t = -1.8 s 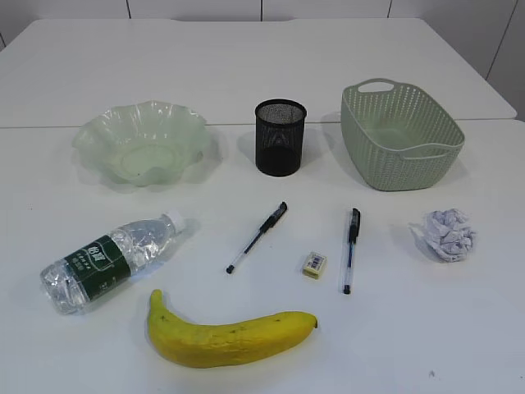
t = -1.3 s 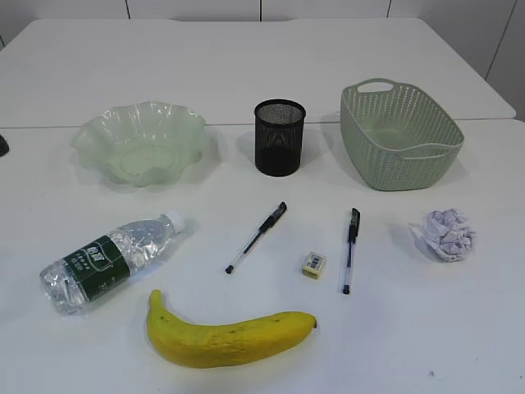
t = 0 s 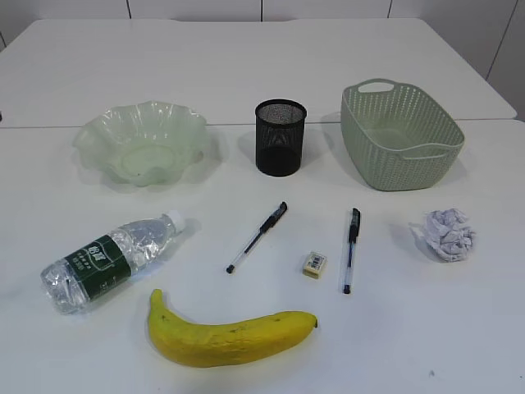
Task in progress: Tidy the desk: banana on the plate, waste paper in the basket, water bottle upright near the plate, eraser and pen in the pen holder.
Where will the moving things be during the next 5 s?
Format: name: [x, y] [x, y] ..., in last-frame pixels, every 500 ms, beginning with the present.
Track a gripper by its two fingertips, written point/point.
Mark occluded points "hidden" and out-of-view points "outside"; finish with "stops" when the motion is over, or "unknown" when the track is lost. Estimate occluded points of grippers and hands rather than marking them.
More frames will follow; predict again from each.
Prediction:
robot's left gripper: outside outside [44, 85]/[55, 157] [121, 144]/[120, 206] [170, 200]/[162, 257] [190, 234]/[182, 286] [197, 262]/[189, 311] [227, 283]/[226, 330] [256, 307]/[254, 355] [262, 319]/[262, 366] [265, 316]/[265, 362]

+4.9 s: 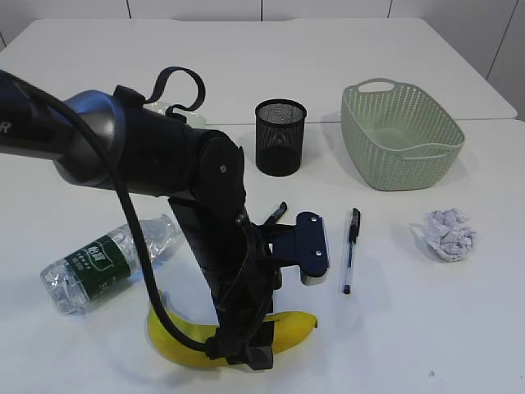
yellow banana: [227, 339] [227, 339] [227, 339] [227, 339] [227, 339] [229, 329] [237, 325] [251, 312] [289, 232] [265, 160] [215, 119]
robot's left gripper: [265, 316]/[265, 362] [263, 317]/[262, 363] [261, 321]/[261, 367] [261, 321]/[260, 367] [251, 323]/[247, 369] [242, 323]/[236, 359] [237, 329]/[234, 349] [250, 325]/[248, 344] [294, 242]/[296, 259] [273, 166]/[277, 183] [227, 120]/[232, 137]

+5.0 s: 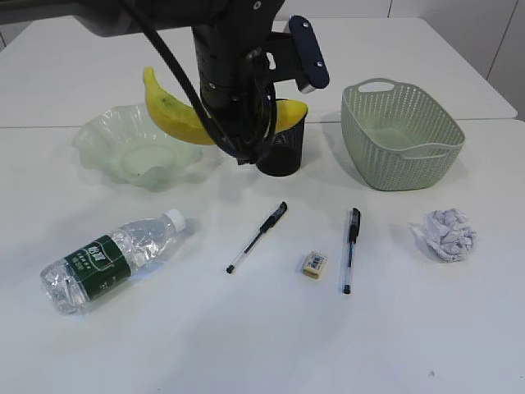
yellow banana: [220, 120] [165, 101] [129, 77] [114, 67] [115, 73] [130, 101] [133, 114] [130, 121] [128, 126] stops
robot's left gripper: [230, 123]/[235, 140] [176, 101]/[186, 116] [145, 70]/[157, 83] [127, 57]/[141, 66] [124, 57]/[139, 62] [140, 88]/[154, 93] [150, 95]/[164, 99] [135, 104]/[148, 107] [137, 114]/[150, 117] stops

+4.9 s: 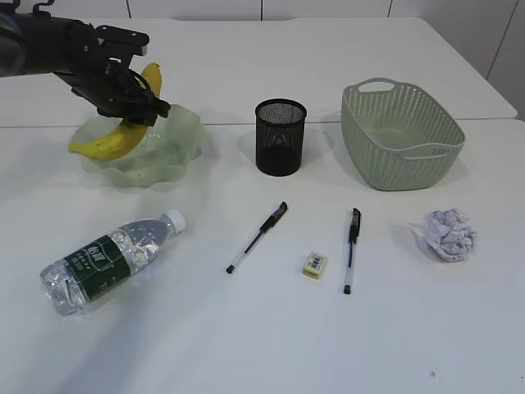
yellow banana: [127, 128] [127, 128] [131, 144] [135, 143] stops
robot's left gripper: [136, 115]/[150, 118] [135, 115]/[151, 118] [133, 114]/[153, 119] [132, 119]/[153, 124] [120, 99]/[147, 104] [87, 44]/[116, 49] [54, 16]/[87, 23] outside outside outside outside
robot's right gripper: outside outside outside outside outside outside outside outside outside [515, 209]/outside [506, 213]/outside

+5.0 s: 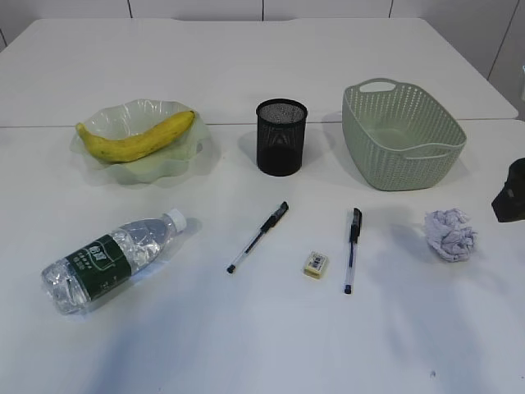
robot's left gripper: outside outside outside [15, 47]/[44, 50] [18, 65]/[47, 68] outside/[19, 80] outside/[5, 97] outside stops
robot's right gripper: [506, 213]/outside [505, 214]/outside [505, 215]/outside [505, 215]/outside [504, 215]/outside [506, 219]/outside [501, 219]/outside [469, 221]/[517, 215] [446, 201]/[491, 195] [437, 216]/[480, 210] [436, 220]/[477, 213]

